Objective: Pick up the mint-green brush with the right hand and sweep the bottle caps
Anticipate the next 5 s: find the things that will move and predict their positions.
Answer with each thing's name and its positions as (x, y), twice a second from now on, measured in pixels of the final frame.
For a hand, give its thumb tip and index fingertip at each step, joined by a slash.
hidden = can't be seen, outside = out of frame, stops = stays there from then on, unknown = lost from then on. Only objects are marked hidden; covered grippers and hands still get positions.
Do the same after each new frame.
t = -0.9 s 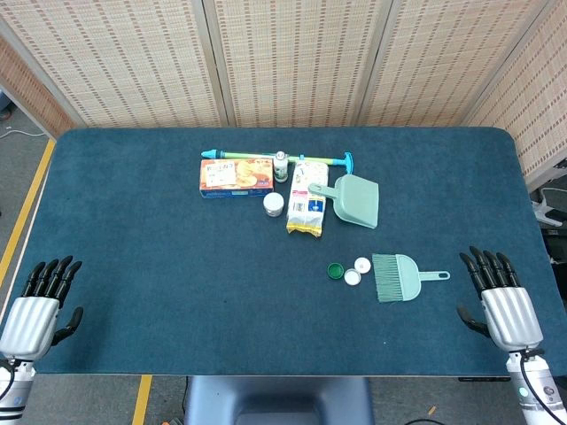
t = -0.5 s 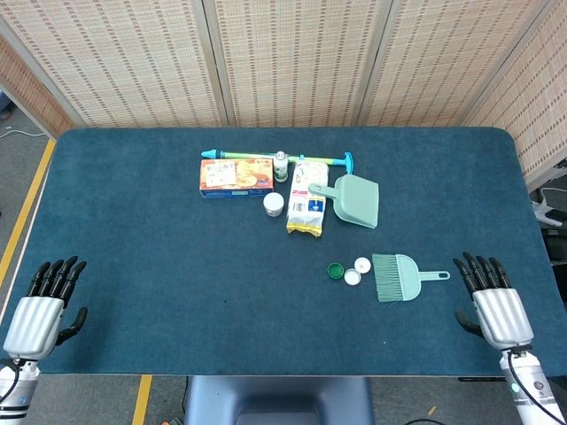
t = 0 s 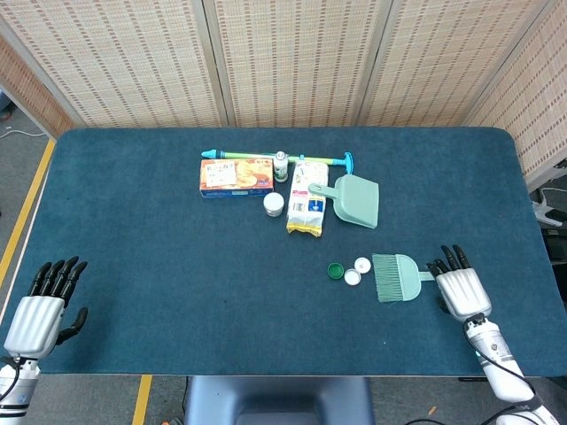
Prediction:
mint-green brush: (404, 277) (404, 277) (405, 277) (406, 277) (405, 273) (381, 268) (348, 263) (327, 266) (332, 267) (356, 259) (392, 253)
green bottle cap: (335, 271) (335, 271) (335, 271) (335, 271) (335, 271) (335, 271) hidden hidden hidden hidden (365, 243)
right robot hand: (439, 299)/(430, 265) (434, 290)/(426, 263) (431, 285)/(424, 262) (431, 284)/(424, 262) (432, 279)/(425, 259) (407, 268)/(398, 249) (381, 264)/(370, 250) (359, 265)/(349, 254) (360, 264)/(350, 253) (382, 256)/(372, 248) (419, 251)/(408, 243)

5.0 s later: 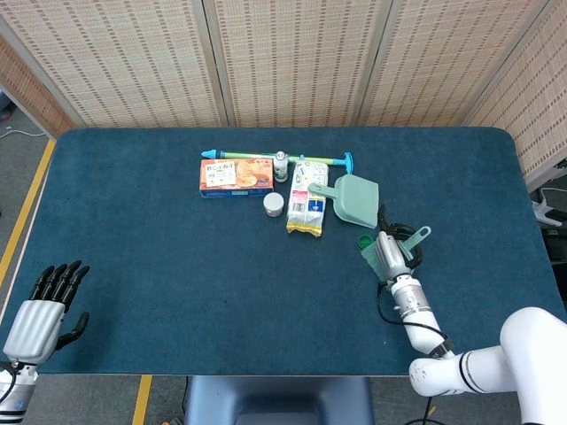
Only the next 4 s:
mint-green brush: (392, 253) (427, 241) (425, 236) (362, 236) (378, 234) (421, 232) (457, 230) (419, 255) (386, 274)
green bottle cap: (365, 243) (366, 241) (366, 241) hidden hidden (410, 225) (418, 220) stops
white bottle cap: hidden hidden hidden (437, 241) (437, 241) hidden hidden hidden (449, 237)
left robot hand: (86, 313)/(88, 267) (91, 314)/(95, 269) (96, 315)/(101, 270) (92, 315)/(97, 270) (93, 315)/(97, 270) (97, 317)/(102, 271) (101, 318)/(108, 273) stops
right robot hand: (419, 251)/(408, 243) (455, 240)/(444, 232) (456, 234)/(447, 225) (391, 231)/(382, 222) (403, 232)/(393, 224) (445, 231)/(435, 223) (484, 229)/(473, 220) (446, 255)/(436, 240) (412, 274)/(403, 256)

